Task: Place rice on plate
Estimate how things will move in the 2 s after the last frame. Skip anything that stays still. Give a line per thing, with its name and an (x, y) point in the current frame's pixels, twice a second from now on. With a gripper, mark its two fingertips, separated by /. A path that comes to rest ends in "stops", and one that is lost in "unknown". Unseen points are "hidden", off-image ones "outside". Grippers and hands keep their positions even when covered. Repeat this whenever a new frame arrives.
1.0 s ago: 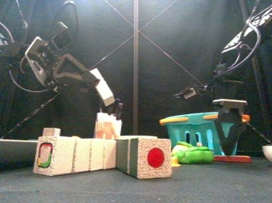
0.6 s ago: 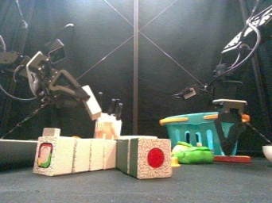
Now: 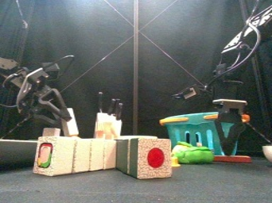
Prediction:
white rice block: (70, 122) (52, 127) (46, 134) (44, 139) (45, 142)
left gripper: (70, 119)/(63, 126) (53, 123)/(44, 130) (48, 130)/(40, 135) (47, 131)/(36, 137) (54, 121)/(42, 134)

